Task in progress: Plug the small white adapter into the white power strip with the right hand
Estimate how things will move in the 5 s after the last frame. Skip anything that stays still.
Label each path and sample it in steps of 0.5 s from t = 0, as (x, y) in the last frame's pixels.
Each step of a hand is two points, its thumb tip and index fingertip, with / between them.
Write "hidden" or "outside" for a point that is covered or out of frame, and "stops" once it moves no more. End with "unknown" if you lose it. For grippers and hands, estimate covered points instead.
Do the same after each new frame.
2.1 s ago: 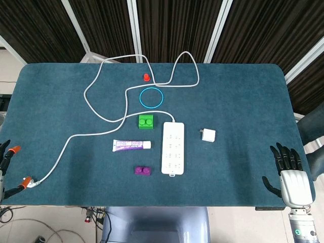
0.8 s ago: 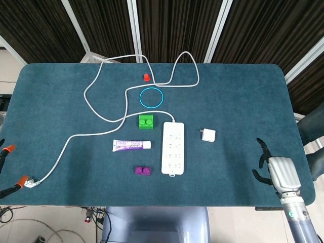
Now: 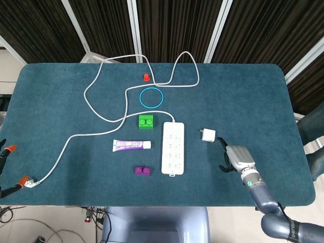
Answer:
small white adapter: (208, 135) (208, 135) (208, 135) (208, 135) (208, 136) (209, 140) (210, 145) stops
right robot hand: (220, 167)/(219, 138) (214, 162)/(212, 136) (212, 161)/(210, 134) (211, 162)/(208, 135) (212, 163)/(208, 138) (216, 164)/(211, 144) (220, 167)/(214, 150) (221, 167)/(215, 149) (237, 157)/(233, 138) (232, 148)/(230, 121) (225, 146)/(220, 124)

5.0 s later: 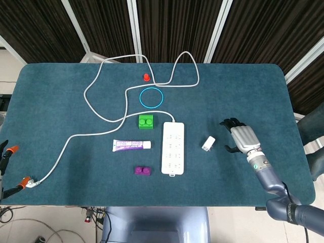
small white adapter: (209, 144) (209, 144) (209, 144) (208, 144) (207, 145) (205, 147) (203, 149) stops
right robot hand: (225, 146)/(220, 124) (220, 149)/(215, 129) (220, 150)/(215, 133) (220, 152)/(215, 137) (217, 154)/(212, 138) (213, 155)/(209, 141) (211, 158)/(206, 141) (211, 160)/(205, 138) (216, 151)/(207, 129) (209, 159)/(199, 139) (208, 157)/(199, 140)

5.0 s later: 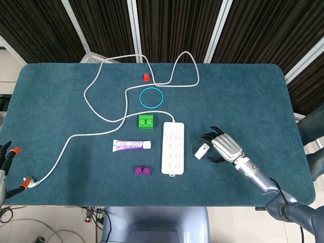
small white adapter: (202, 151) (202, 151) (202, 151) (201, 151) (201, 152) (205, 150) (214, 140) (216, 130) (208, 124) (198, 124) (193, 125)
right robot hand: (208, 157)/(199, 140) (206, 157)/(199, 143) (204, 156)/(197, 143) (203, 156)/(197, 145) (202, 157)/(198, 145) (205, 156)/(202, 144) (213, 146)/(211, 134) (215, 136)/(215, 123) (207, 130)/(209, 117) (197, 130)/(198, 118) (192, 131)/(193, 118)

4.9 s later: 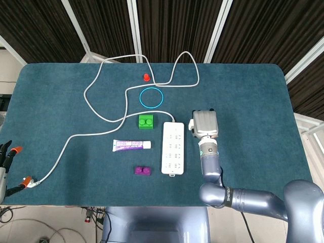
small white adapter: (194, 125) (189, 125) (186, 126) (184, 127) (182, 129) (182, 130) (181, 131) stops
right robot hand: (193, 131)/(194, 118) (188, 132)/(189, 118) (186, 133)/(186, 120) (184, 134)/(184, 121) (181, 136)/(182, 123) (181, 137)/(182, 124) (180, 138)/(181, 125) stops

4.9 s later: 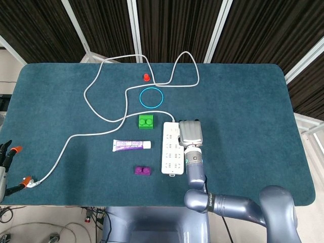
right robot hand: (180, 139)/(181, 127) (179, 140)/(180, 127) (179, 140)/(179, 127) (179, 141)/(178, 127) (179, 141)/(178, 128) (178, 141)/(177, 128) (178, 141)/(177, 128) (177, 142)/(176, 129) (175, 142)/(173, 129) (173, 143)/(171, 130) (171, 143)/(169, 130)

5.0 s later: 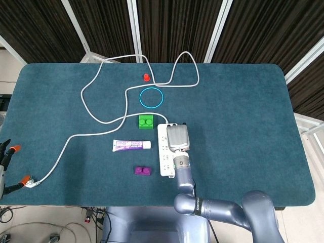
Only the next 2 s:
right robot hand: (171, 143)/(169, 130) (172, 142)/(170, 129) (175, 142)/(173, 129) (182, 141)/(179, 119) (208, 147)/(205, 120)

